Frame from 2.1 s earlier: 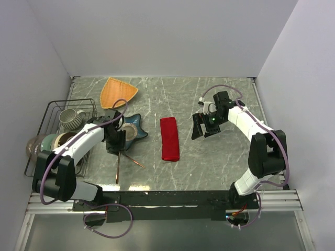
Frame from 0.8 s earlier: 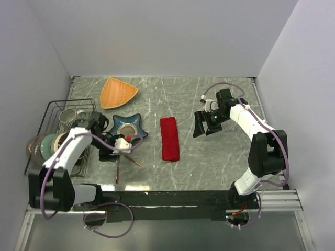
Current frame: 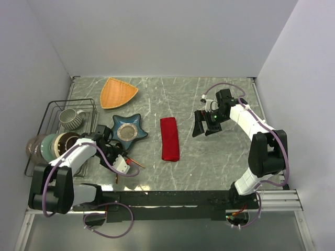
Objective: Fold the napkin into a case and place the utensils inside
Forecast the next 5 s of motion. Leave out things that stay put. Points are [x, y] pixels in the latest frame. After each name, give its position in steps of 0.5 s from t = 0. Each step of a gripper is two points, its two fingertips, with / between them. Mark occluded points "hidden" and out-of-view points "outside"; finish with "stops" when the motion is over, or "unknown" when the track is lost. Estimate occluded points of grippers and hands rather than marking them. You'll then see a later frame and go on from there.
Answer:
copper spoon: [118, 163] [120, 162] [125, 159] [132, 155] [153, 129] [161, 125] [163, 125] [165, 108] [169, 77] [170, 67] [169, 72]
robot's left gripper: [121, 156]/[115, 165] [120, 159]/[117, 164] [121, 163]/[121, 163] [133, 154]/[133, 154] [154, 124]/[154, 124] [160, 124]/[160, 124] [161, 126]/[161, 126] [162, 122]/[161, 125] [139, 60]/[152, 73] [147, 59]/[151, 59] [161, 65]/[162, 65]
robot's right gripper: [193, 135]/[205, 134] [193, 136]/[205, 135] [193, 136]/[205, 135] [191, 130]/[201, 128] [176, 125]/[183, 124] [169, 125]/[176, 120] [166, 130]/[171, 127] [166, 130]/[166, 130] [172, 85]/[172, 85] [172, 78]/[172, 78] [169, 82]/[169, 82]

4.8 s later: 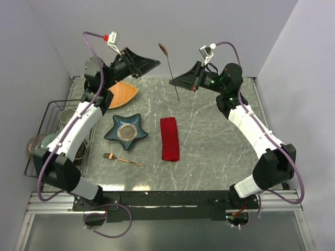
red folded napkin: [170, 139] [170, 139] [170, 139] [170, 139] [170, 139] [170, 139] [170, 139] [169, 140] [169, 145] stops
copper spoon: [169, 70] [169, 76] [168, 78] [167, 78] [169, 93] [165, 109] [165, 117] [164, 123] [164, 131] stops
robot's left gripper: [157, 62]/[159, 61] [163, 70]/[164, 69] [166, 73]/[166, 72] [167, 73]/[167, 73] [170, 82]/[170, 82] [163, 106]/[163, 106] [163, 110]/[163, 110] [165, 120]/[165, 120] [164, 129]/[164, 129] stops
robot's right gripper: [170, 81]/[170, 81] [169, 87]/[169, 87] [168, 90]/[168, 90] [168, 92]/[169, 91] [187, 94]/[197, 93] [185, 111]/[191, 112] [185, 111]/[191, 112] [188, 109]/[194, 111] [188, 110]/[193, 111] [177, 123]/[182, 124] [170, 123]/[173, 124]

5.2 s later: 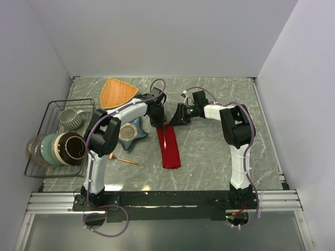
robot's left gripper: [165, 129]/[165, 129] [164, 130]/[164, 130] [164, 133]/[164, 133] [165, 138]/[165, 138] [165, 139]/[168, 139] [156, 113]/[167, 111] [107, 91]/[117, 86] [89, 97]/[98, 90] [89, 102]/[96, 93] [88, 103]/[95, 94] [88, 105]/[95, 96]
robot's right gripper: [169, 124]/[171, 124] [170, 124]/[170, 124] [174, 125]/[174, 125] [175, 125]/[175, 125] [175, 125]/[175, 125] [174, 119]/[182, 121] [149, 124]/[156, 115] [122, 154]/[125, 144] [116, 165]/[118, 156] [116, 163]/[118, 155] [117, 161]/[117, 161]

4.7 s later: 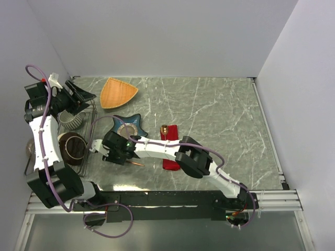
copper fork: [122, 160] [124, 162] [143, 137] [162, 112] [169, 113] [171, 120] [174, 123] [177, 115] [177, 125] [178, 130] [179, 131]
robot's left gripper: [88, 104]/[95, 96] [88, 104]/[95, 95] [90, 81]/[97, 75] [133, 74]/[138, 81] [144, 93]/[144, 104] [153, 102]/[152, 111] [153, 109]/[153, 109] [157, 108]/[157, 108] [160, 120]/[160, 120] [162, 124]/[162, 124] [163, 125]/[163, 125]
robot's right gripper: [117, 163]/[118, 157] [118, 161]/[118, 161] [140, 100]/[140, 100] [158, 92]/[158, 92] [168, 112]/[168, 112] [164, 119]/[164, 119] [166, 112]/[164, 114] [187, 86]/[199, 76] [179, 125]/[181, 120] [171, 134]/[172, 130] [171, 133]/[172, 129]

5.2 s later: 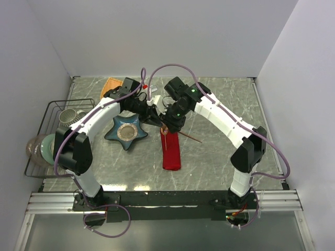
copper fork: [178, 132] [178, 133] [179, 133] [179, 133] [179, 133] [176, 127] [175, 117] [171, 117] [172, 127] [171, 131] [171, 134]
robot's left gripper: [163, 125]/[163, 125] [162, 127]/[162, 127] [163, 127]/[163, 127] [163, 128]/[163, 128] [163, 128]/[163, 128] [138, 112]/[149, 106] [125, 97]/[137, 92] [123, 102]/[135, 96] [123, 107]/[135, 100] [122, 109]/[135, 103] [120, 110]/[133, 103]
robot's right gripper: [171, 133]/[172, 129] [170, 134]/[172, 130] [171, 131]/[173, 126] [171, 130]/[172, 127] [172, 132]/[172, 132] [173, 120]/[173, 120] [175, 105]/[175, 105] [171, 104]/[171, 104] [171, 118]/[171, 118] [170, 122]/[170, 122] [170, 131]/[170, 131]

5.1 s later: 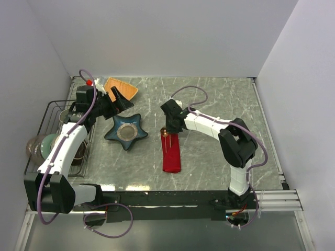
robot's left gripper: [120, 111]/[132, 104] [119, 112]/[132, 105] [119, 114]/[132, 107] [119, 115]/[132, 108] [118, 113]/[131, 107] [118, 87]/[134, 87] [156, 107]/[164, 119] [166, 113]/[170, 126] [169, 114]/[171, 128] [171, 115]/[173, 129] [163, 114]/[166, 128]
robot's right gripper: [170, 132]/[170, 132] [171, 135]/[171, 135] [171, 138]/[171, 138] [170, 142]/[175, 142] [166, 131]/[180, 131] [190, 96]/[207, 96] [196, 122]/[210, 125] [199, 124]/[213, 127] [202, 124]/[216, 128] stops

